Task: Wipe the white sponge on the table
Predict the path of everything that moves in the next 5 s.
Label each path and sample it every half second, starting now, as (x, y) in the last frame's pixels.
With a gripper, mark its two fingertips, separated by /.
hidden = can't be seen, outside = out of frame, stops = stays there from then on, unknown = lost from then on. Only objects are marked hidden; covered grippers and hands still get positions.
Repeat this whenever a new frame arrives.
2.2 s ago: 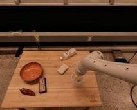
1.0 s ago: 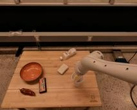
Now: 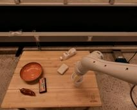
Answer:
robot's right gripper: (73, 81)/(73, 66) (72, 77)/(71, 61) (70, 72)/(68, 58) (68, 72)/(65, 60) (68, 72)/(64, 61) (68, 72)/(64, 61) (68, 72)/(64, 62) (68, 71)/(65, 65) (67, 70)/(65, 67) (66, 70)/(66, 68) (66, 68)/(66, 67)

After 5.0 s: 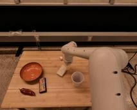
white sponge: (62, 71) (67, 68) (70, 69) (69, 72) (64, 73) (60, 73) (57, 70) (59, 67) (63, 64) (66, 66) (69, 68)
robot's right gripper: (66, 68)/(66, 67) (71, 65)/(71, 64) (75, 66)/(75, 65) (74, 69)/(73, 69) (69, 70)/(68, 69) (64, 70)/(64, 69) (61, 67)/(60, 67) (63, 63)/(62, 63) (67, 62)/(66, 61) (72, 62)/(72, 62) (75, 65)/(74, 65)

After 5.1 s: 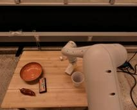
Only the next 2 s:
white sponge: (70, 69) (65, 73) (60, 72) (57, 71) (57, 68)
robot's right gripper: (74, 66)/(74, 66) (69, 70)/(69, 69) (64, 70)/(64, 69) (61, 70)/(59, 66) (63, 70)/(58, 60)

